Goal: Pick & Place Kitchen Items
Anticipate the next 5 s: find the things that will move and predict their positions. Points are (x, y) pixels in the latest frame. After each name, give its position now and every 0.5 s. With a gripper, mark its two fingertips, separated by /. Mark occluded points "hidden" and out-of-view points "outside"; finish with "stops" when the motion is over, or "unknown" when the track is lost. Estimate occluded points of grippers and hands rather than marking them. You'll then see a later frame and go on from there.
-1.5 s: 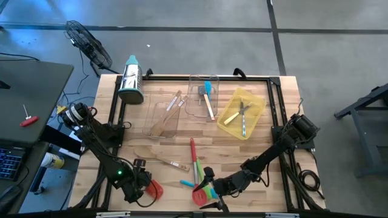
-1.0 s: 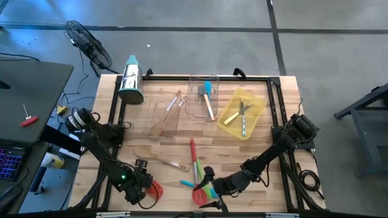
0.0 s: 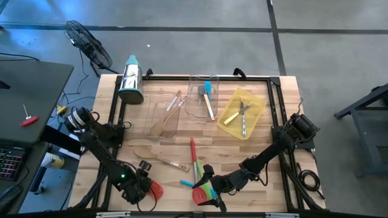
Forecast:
red spatula with wooden handle: (144, 182) (144, 182) (144, 182) (144, 182) (144, 182) (144, 182) (151, 180) (154, 178) (156, 176) (159, 174) (163, 169)
robot's left gripper: (145, 178)/(142, 183) (145, 178)/(144, 180) (145, 178)/(144, 181) (147, 179)/(145, 181) (147, 179)/(146, 182) (148, 178)/(147, 181) (154, 178)/(153, 180) (156, 175)/(156, 178) (158, 174)/(157, 177) (161, 172)/(161, 175) (166, 167)/(166, 169)
robot's right gripper: (198, 204)/(193, 189) (198, 204)/(193, 189) (197, 203)/(192, 188) (197, 202)/(192, 186) (192, 193)/(191, 180) (187, 195)/(186, 183) (184, 190)/(185, 180) (183, 189)/(184, 179) (182, 182)/(184, 173) stops

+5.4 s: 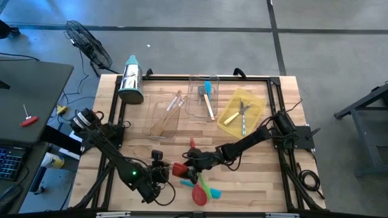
red spatula with wooden handle: (167, 167) (170, 165) (170, 165) (171, 165) (174, 164) (189, 156) (208, 137) (210, 115) (211, 103) (209, 103) (207, 104)
robot's left gripper: (170, 166)/(170, 169) (173, 163)/(173, 166) (174, 165)/(174, 167) (174, 166)/(174, 166) (177, 168)/(177, 169) (175, 182)/(175, 182) (166, 170)/(166, 170) (160, 159)/(160, 159) stops
robot's right gripper: (179, 175)/(182, 166) (178, 173)/(180, 166) (178, 171)/(180, 167) (180, 169)/(181, 168) (181, 170)/(181, 169) (193, 160)/(194, 159) (213, 132)/(214, 131) (216, 115)/(217, 114) (218, 105)/(218, 105) (216, 99)/(216, 98) (213, 98)/(214, 97)

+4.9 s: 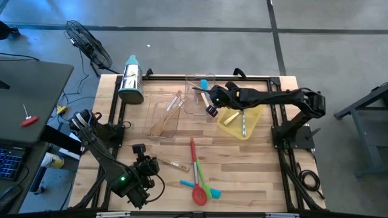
red spatula with wooden handle: (207, 104) (205, 102) (203, 102) stops
robot's left gripper: (156, 158)/(157, 158) (157, 158)/(157, 159) (157, 159)/(157, 159) (157, 159)/(157, 159) (157, 159)/(157, 159) (157, 159)/(157, 159) (157, 159)/(157, 159) (157, 159)/(157, 159) (157, 159)/(157, 160) (157, 160)/(157, 160) (165, 163)/(165, 164)
robot's right gripper: (213, 97)/(214, 97) (211, 100)/(212, 99) (210, 101)/(211, 100) (209, 104)/(210, 102) (209, 104)/(209, 103) (207, 105)/(208, 103) (204, 107)/(208, 103) (198, 114)/(201, 107) (190, 138)/(187, 130) (213, 172)/(205, 167) (215, 197)/(210, 189)

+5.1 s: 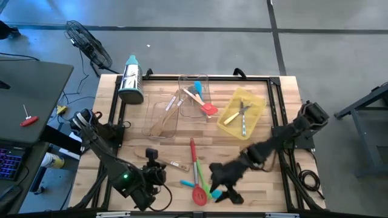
robot's left gripper: (167, 165)/(167, 166) (178, 175)/(175, 184) (188, 186)/(181, 192) (192, 190)/(185, 195) (195, 199)/(188, 204) (198, 200)/(191, 205) (201, 196)/(195, 202) (201, 195)/(196, 200) (200, 195)/(200, 196) (200, 190)/(200, 190) (203, 193)/(202, 193)
robot's right gripper: (215, 202)/(210, 193) (216, 217)/(213, 206) outside/(211, 217) outside/(208, 212) outside/(206, 210) outside/(205, 210) outside/(204, 210) outside/(204, 209) outside/(204, 209) outside/(206, 210) outside

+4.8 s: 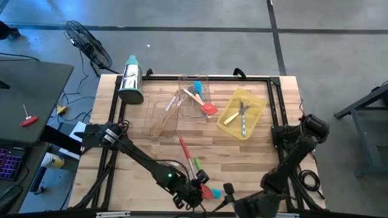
red slotted spoon: (193, 170) (199, 174) (205, 185) (212, 205) (215, 204) (219, 203) (222, 204) (224, 206) (229, 206) (234, 205) (234, 202)
robot's left gripper: (202, 192)/(202, 193) (207, 197)/(207, 198) (210, 209)/(210, 210) outside outside outside outside outside (225, 215)/outside (223, 187)/(219, 195) (222, 180)/(219, 188)
robot's right gripper: outside/(213, 213) outside outside (222, 204)/(223, 192) (227, 185)/(232, 175) (222, 180)/(226, 172) (222, 184)/(224, 177) (222, 181)/(223, 178) (223, 180)/(224, 178) (228, 185)/(229, 182) (224, 187)/(224, 185)

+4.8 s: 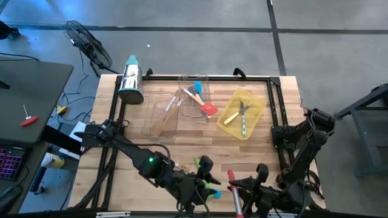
red slotted spoon: (238, 205) (230, 198) (222, 191) (217, 186) (217, 184) (217, 182) (218, 183) (218, 185) (212, 175) (201, 155) (194, 134)
robot's left gripper: (221, 183)/(218, 191) (221, 179)/(219, 187) (220, 182)/(218, 190) (220, 184)/(218, 192) (221, 183)/(218, 192) (223, 179)/(220, 187) (223, 180)/(222, 183) (223, 180)/(222, 182) (218, 172)/(218, 175) (200, 137)/(200, 139) (194, 121)/(193, 122)
robot's right gripper: (228, 185)/(229, 183) (219, 185)/(219, 183) (214, 181)/(215, 178) (211, 180)/(211, 177) (207, 178)/(207, 175) (205, 176)/(205, 174) (205, 176)/(205, 173) (206, 181)/(205, 170) (211, 171)/(214, 158) (216, 168)/(219, 156) (217, 168)/(220, 156)

